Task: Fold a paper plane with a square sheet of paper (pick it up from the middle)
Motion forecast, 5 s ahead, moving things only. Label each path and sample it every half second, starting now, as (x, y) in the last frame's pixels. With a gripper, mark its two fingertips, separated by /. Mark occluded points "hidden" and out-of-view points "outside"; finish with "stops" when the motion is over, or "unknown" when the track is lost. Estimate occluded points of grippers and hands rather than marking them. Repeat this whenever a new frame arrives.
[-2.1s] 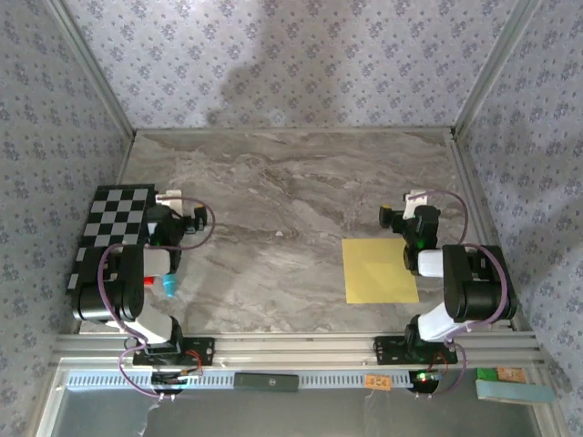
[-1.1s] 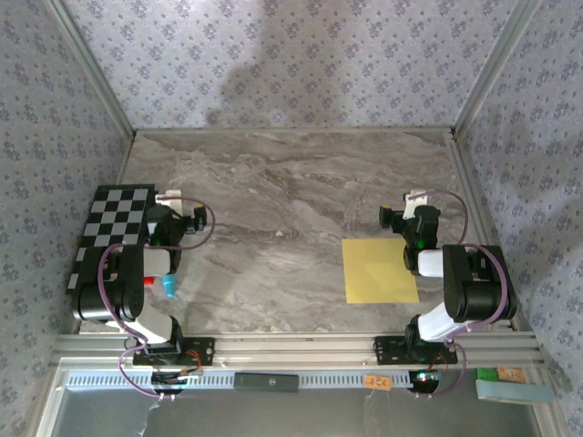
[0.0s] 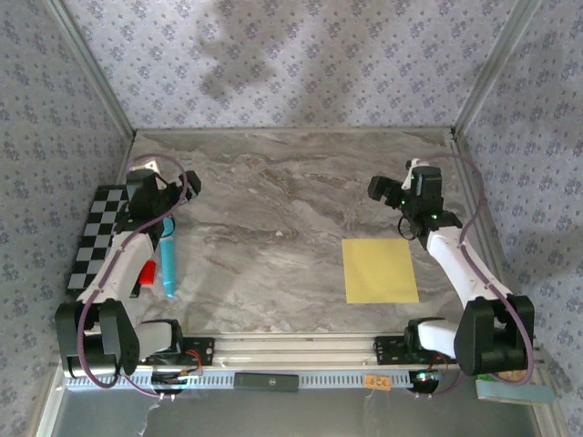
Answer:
yellow square paper: (379, 270) (379, 270) (369, 264) (332, 243) (313, 234) (312, 233) (311, 233) (301, 232) (293, 233) stops
robot's left gripper: (164, 191)/(191, 177) (191, 203)/(215, 191) (199, 207)/(223, 195) (199, 210)/(222, 197) (202, 214)/(225, 201) (216, 218)/(240, 205) (225, 219)/(249, 206) (228, 220)/(253, 207) (252, 217)/(281, 214) (280, 221)/(306, 228) (283, 226)/(306, 233)
robot's right gripper: (377, 182)/(406, 191) (349, 228)/(376, 240) (332, 238)/(358, 250) (293, 213)/(318, 225) (281, 195)/(304, 206) (310, 209)/(333, 217) (309, 222)/(333, 229) (298, 220)/(319, 235) (320, 198)/(344, 216) (355, 196)/(380, 215) (356, 200)/(380, 218)

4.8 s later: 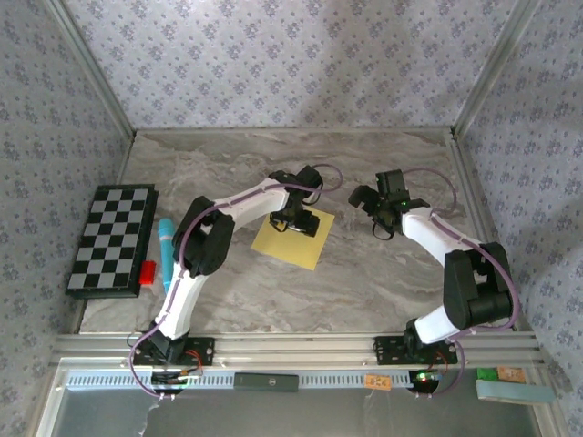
yellow square paper: (293, 233) (293, 233) (293, 233) (297, 225) (300, 217) (297, 220) (292, 225) (288, 229) stops
robot's left gripper: (284, 225)/(308, 233) (283, 228)/(305, 235) (284, 228)/(303, 235) (292, 225)/(299, 225) (294, 212)/(299, 209) (283, 223)/(288, 221) (279, 230)/(283, 228) (269, 229)/(282, 225) (269, 233)/(282, 230) stops
robot's right gripper: (357, 199)/(381, 218) (356, 199)/(380, 218) (356, 200)/(380, 218) (356, 196)/(378, 214) (334, 197)/(352, 210) (313, 211)/(323, 216) (298, 226)/(302, 228) (299, 227)/(301, 228) (298, 227)/(301, 229) (306, 211)/(314, 215) (316, 212)/(324, 217)

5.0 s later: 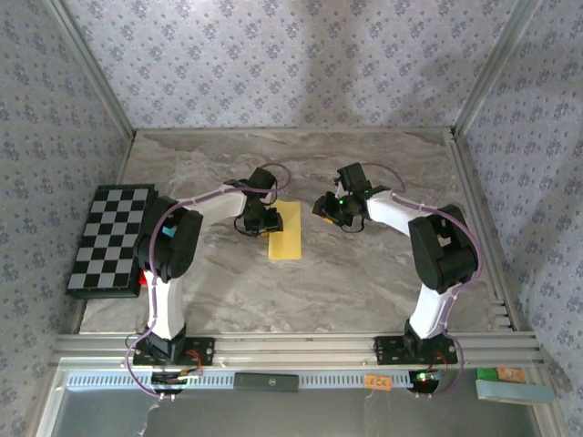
robot's left gripper: (268, 234)/(278, 232) (268, 234)/(278, 232) (268, 234)/(278, 232) (268, 234)/(278, 232) (268, 235)/(278, 233) (268, 235)/(278, 233) (268, 234)/(279, 232) (263, 211)/(273, 208) (288, 223)/(291, 222) (284, 231)/(286, 231) (271, 233)/(272, 232)
robot's right gripper: (316, 212)/(324, 217) (313, 215)/(320, 219) (304, 224)/(311, 227) (294, 225)/(298, 227) (292, 224)/(296, 225) (292, 227)/(295, 229) (295, 231)/(297, 231) (297, 232)/(299, 233) stops

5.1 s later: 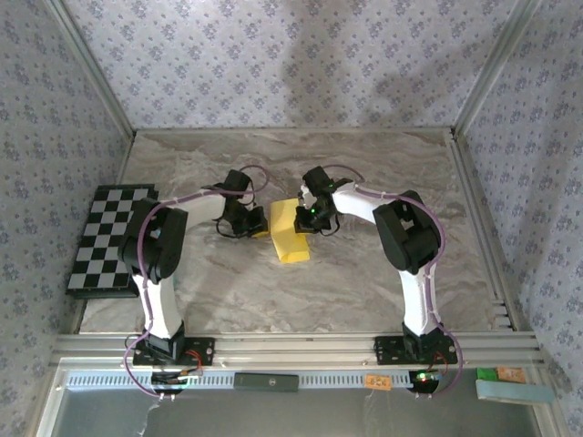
robot's left gripper: (265, 233)/(267, 232) (282, 229)/(284, 228) (266, 221)/(267, 220) (280, 216)/(281, 215) (269, 211)/(271, 210) (265, 202)/(267, 201) (285, 224)/(287, 223) (282, 238)/(283, 238) (269, 237)/(270, 236) (284, 242)/(285, 242) (270, 249)/(270, 249)

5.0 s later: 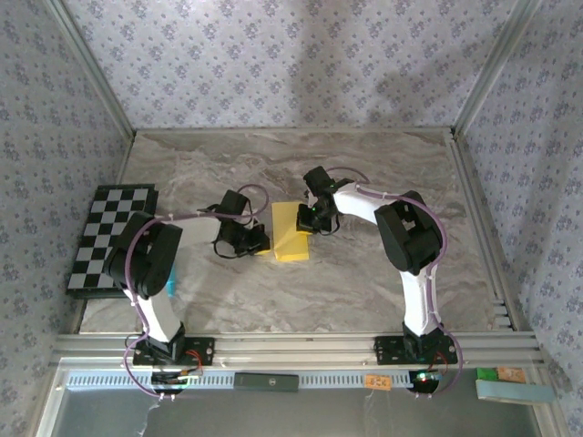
robot's left gripper: (270, 250)/(270, 249) (285, 247)/(285, 247) (276, 258)/(276, 258) (283, 251)/(283, 251) (279, 259)/(279, 259) (278, 236)/(282, 234) (285, 219)/(289, 217) stops
robot's right gripper: (302, 232)/(303, 232) (303, 232)/(303, 232) (303, 232)/(303, 232) (303, 232)/(303, 232) (303, 232)/(303, 232) (303, 227)/(305, 228) (315, 211)/(323, 216) (318, 216)/(328, 221) (311, 225)/(320, 230) (308, 239)/(316, 243) (304, 243)/(311, 247)

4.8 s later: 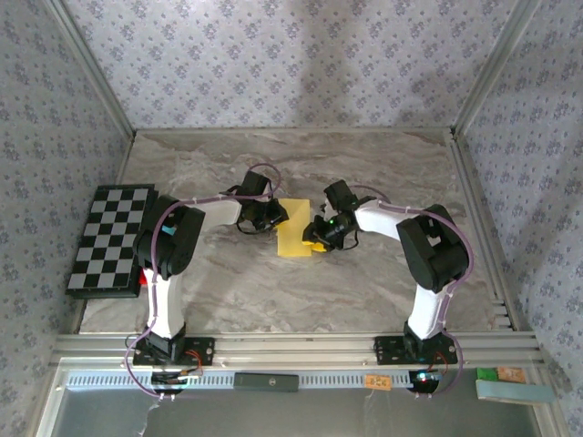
robot's right gripper: (305, 242)/(312, 247) (304, 243)/(312, 248) (304, 244)/(311, 249) (305, 247)/(310, 250) (304, 241)/(309, 245) (307, 244)/(308, 245) (314, 249)/(314, 249) (314, 246)/(314, 246) (299, 238)/(299, 238) stops

